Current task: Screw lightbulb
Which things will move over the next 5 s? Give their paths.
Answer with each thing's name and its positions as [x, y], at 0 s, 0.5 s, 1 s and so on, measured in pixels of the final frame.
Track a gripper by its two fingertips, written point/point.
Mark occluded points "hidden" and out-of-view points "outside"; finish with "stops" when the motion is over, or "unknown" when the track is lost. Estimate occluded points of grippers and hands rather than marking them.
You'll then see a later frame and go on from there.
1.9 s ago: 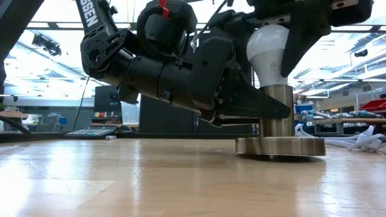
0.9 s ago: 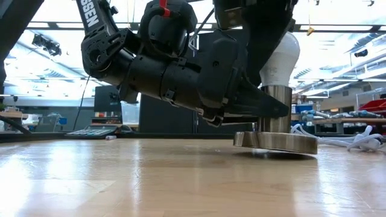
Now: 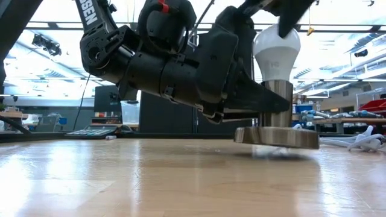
white light bulb: [276, 52] [274, 58] [274, 59] [270, 61] [270, 60] [272, 60] [278, 56] [275, 54] [273, 56] [272, 59] [272, 60]
brushed metal lamp base: [277, 119] [276, 125] stops
robot's right gripper: [278, 36]/[235, 59] [301, 54]/[240, 55] [307, 81]/[247, 72] [296, 86]/[238, 78] [281, 86]/[243, 81] [285, 84]/[247, 84] [291, 77]/[257, 83] [269, 71]/[255, 84] [261, 72]/[257, 88] [257, 47]/[245, 69] [276, 40]/[243, 57]

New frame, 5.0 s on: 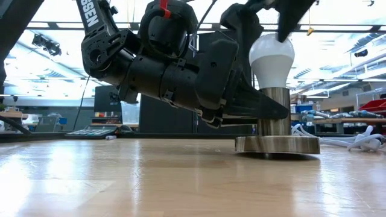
robot's right gripper: [280, 41]/[246, 57] [306, 50]/[269, 61] [311, 78]/[269, 81] [290, 69]/[243, 67] [290, 66]/[244, 69] [294, 79]/[242, 82] [281, 81]/[244, 82] [274, 77]/[247, 85] [257, 77]/[253, 87] [264, 68]/[242, 83] [297, 74]/[238, 73]

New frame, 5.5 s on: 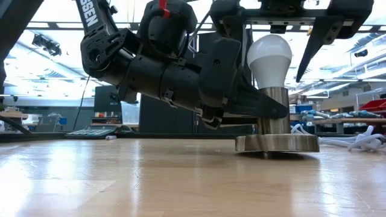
robot's left gripper: [273, 124]/[283, 119] [273, 124]/[283, 119] [274, 124]/[283, 119] [275, 122]/[285, 116] [274, 123]/[283, 118] [273, 123]/[283, 118] [274, 124]/[284, 119] [273, 128]/[282, 125] [271, 131]/[282, 128] [271, 127]/[282, 122] [267, 129]/[279, 125]
robot's right gripper: [293, 82]/[237, 74] [288, 84]/[240, 81] [281, 81]/[245, 83] [263, 72]/[251, 84] [265, 71]/[261, 88] [259, 41]/[247, 67] [274, 12]/[262, 31] [314, 23]/[291, 46] [299, 62]/[277, 83] [296, 66]/[269, 87] [340, 58]/[297, 85]

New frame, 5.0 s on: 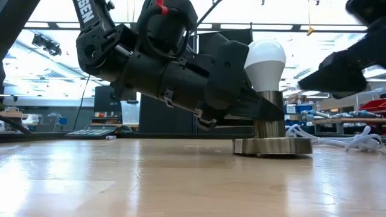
robot's right gripper: [340, 58]/[297, 85] [284, 67]/[269, 88] [345, 48]/[299, 79] [283, 73]/[268, 92] [329, 48]/[291, 78] [281, 60]/[266, 84] [354, 33]/[298, 75] [281, 71]/[268, 89] [270, 60]/[250, 79] [263, 56]/[245, 73] [258, 60]/[244, 73]

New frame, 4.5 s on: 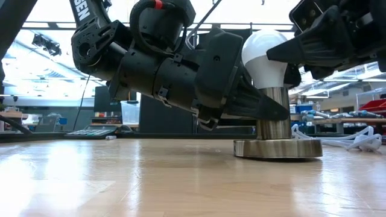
white light bulb: [266, 58] [266, 60] [260, 63] [250, 66] [246, 66] [249, 66] [263, 63] [268, 60] [270, 57] [272, 54] [274, 53]
brushed metal lamp base: [276, 128] [274, 127] [269, 126] [260, 123] [254, 120] [262, 124] [271, 128] [277, 125] [279, 123] stops
white power cord: [343, 140] [342, 140] [340, 140] [333, 139] [320, 139] [324, 139] [330, 140] [338, 140] [343, 139] [347, 139] [348, 139]
robot's left gripper: [272, 130]/[284, 125] [271, 129]/[283, 125] [264, 128]/[278, 123] [254, 123]/[268, 116] [246, 117]/[262, 111] [252, 121]/[267, 117] [265, 128]/[278, 126] [273, 130]/[283, 124] [277, 130]/[286, 123] [278, 131]/[286, 124] [280, 129]/[287, 121]
robot's right gripper: [263, 56]/[245, 73] [258, 60]/[244, 73] [252, 66]/[245, 76] [235, 70]/[239, 78] [234, 70]/[242, 77] [252, 76]/[246, 84] [297, 74]/[267, 77] [298, 76]/[252, 76] [296, 72]/[240, 76] [300, 66]/[241, 70] [301, 73]/[242, 71]

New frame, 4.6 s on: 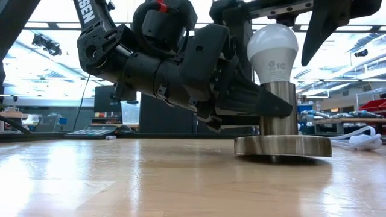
white light bulb: [273, 53] [274, 53] [275, 53] [276, 52] [275, 56] [273, 59] [270, 62] [270, 61] [272, 60] [278, 58] [276, 59]
brushed metal lamp base: [281, 124] [281, 124] [282, 124] [282, 124] [278, 124] [276, 126] [275, 129] [275, 128] stops
robot's left gripper: [279, 131]/[286, 124] [280, 128]/[287, 121] [280, 128]/[287, 121] [279, 127]/[287, 120] [271, 127]/[283, 121] [272, 124]/[283, 119] [271, 127]/[282, 123] stops
robot's right gripper: [299, 64]/[240, 67] [300, 73]/[244, 71] [296, 78]/[250, 79] [292, 75]/[255, 84] [272, 81]/[264, 93] [277, 66]/[256, 80] [299, 67]/[238, 72] [290, 78]/[236, 78] [283, 87]/[243, 86] [279, 83]/[252, 90] [266, 77]/[263, 94]

